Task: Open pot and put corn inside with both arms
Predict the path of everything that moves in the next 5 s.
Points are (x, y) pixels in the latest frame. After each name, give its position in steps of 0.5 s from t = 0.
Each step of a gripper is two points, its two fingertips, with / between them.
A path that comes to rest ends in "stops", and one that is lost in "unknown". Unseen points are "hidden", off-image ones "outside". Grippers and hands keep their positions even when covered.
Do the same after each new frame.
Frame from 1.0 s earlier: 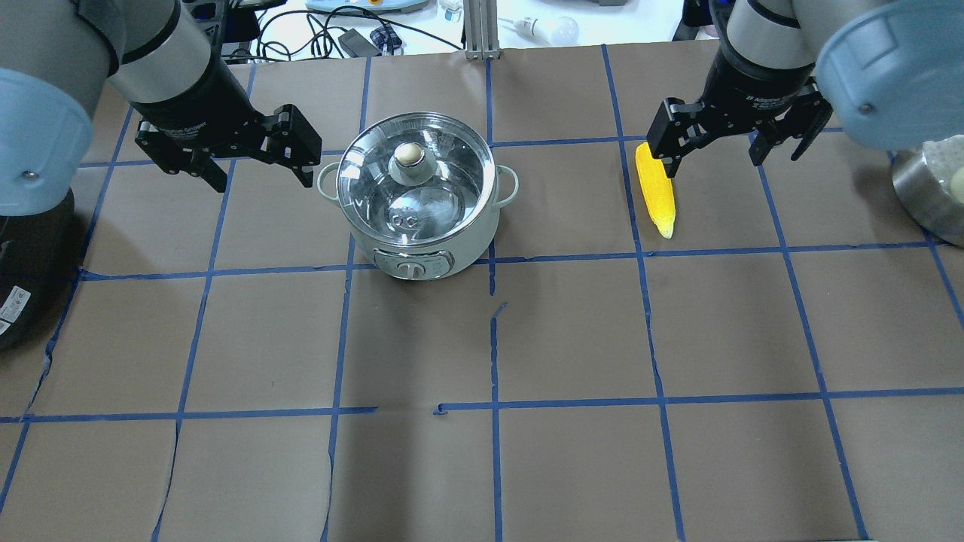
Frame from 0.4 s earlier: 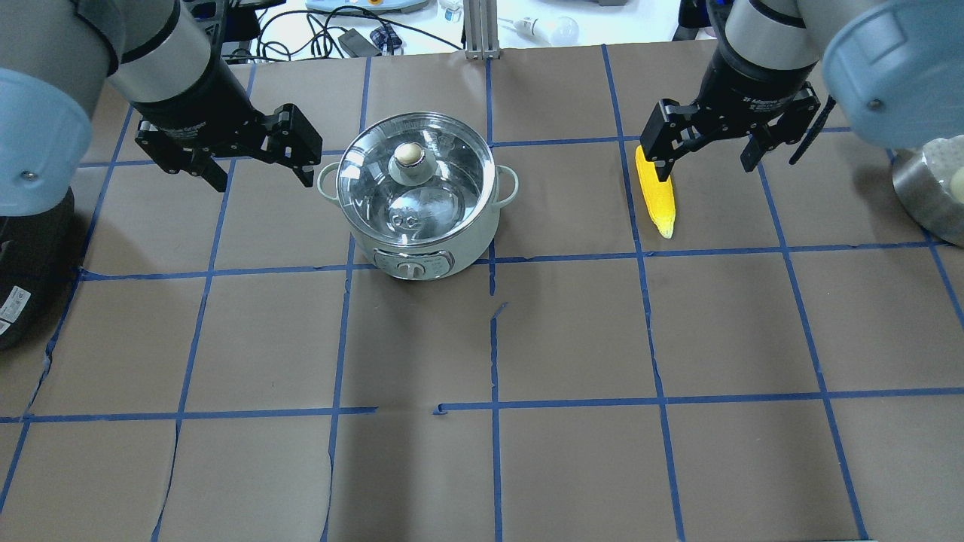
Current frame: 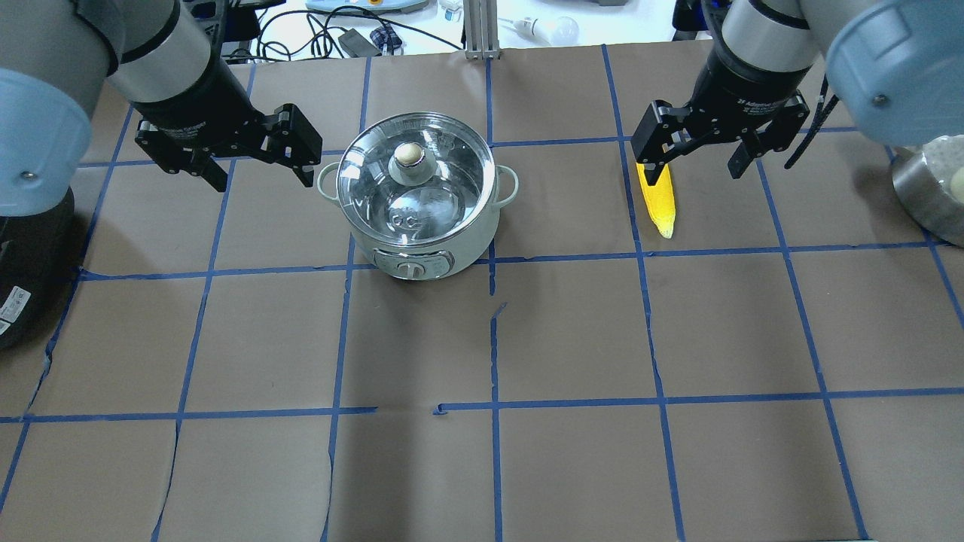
robot's left gripper: (229, 186)/(308, 180) (229, 185)/(308, 180) (229, 186)/(308, 180) (227, 180)/(306, 174) (227, 182)/(306, 176) (240, 172)/(315, 165) (315, 146)/(379, 138) (368, 146)/(429, 140) (376, 155)/(435, 149) (384, 157)/(433, 153) (393, 154)/(423, 151)
robot's right gripper: (652, 179)/(728, 173) (653, 177)/(730, 171) (653, 178)/(729, 172) (652, 178)/(728, 172) (655, 178)/(731, 171) (661, 159)/(731, 156) (643, 156)/(700, 153) (629, 170)/(679, 167) (628, 181)/(676, 178) (633, 177)/(674, 175) (642, 164)/(665, 163)

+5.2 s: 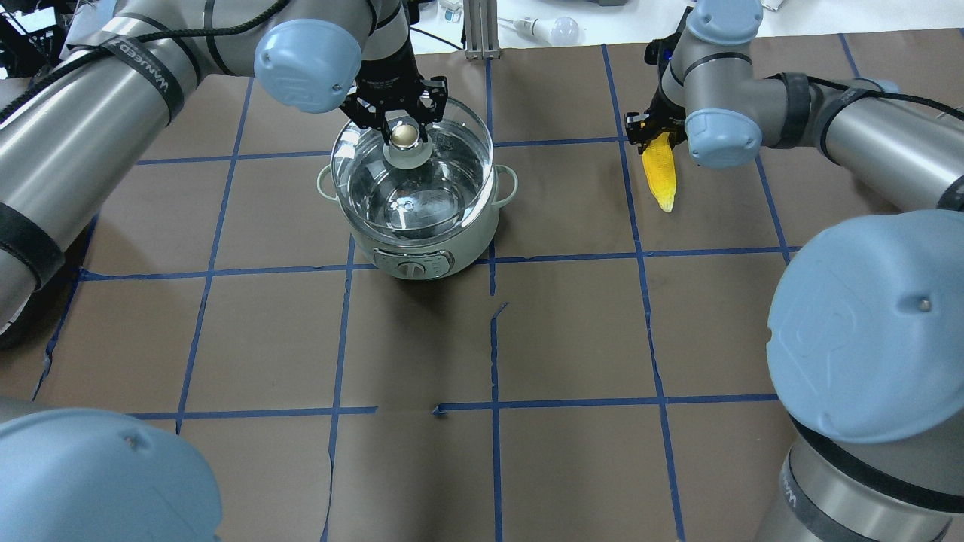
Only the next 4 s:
glass pot lid: (411, 161) (323, 141) (232, 173) (209, 224) (213, 254) stops
yellow corn cob: (658, 164) (607, 131) (504, 134) (442, 167) (419, 180) (420, 193) stops
robot's left gripper: (389, 141)/(421, 137) (305, 117)/(337, 112) (206, 151)/(236, 148) (187, 211)/(214, 211) (191, 240)/(217, 240) (176, 238)/(221, 238) (150, 208)/(205, 209) (153, 160)/(219, 163) (187, 155)/(264, 163)
robot's right gripper: (643, 148)/(667, 147) (603, 111)/(623, 112) (497, 110)/(518, 110) (433, 145)/(454, 145) (404, 151)/(430, 151) (384, 140)/(439, 142) (419, 114)/(480, 115) (540, 107)/(606, 114) (636, 143)/(712, 146)

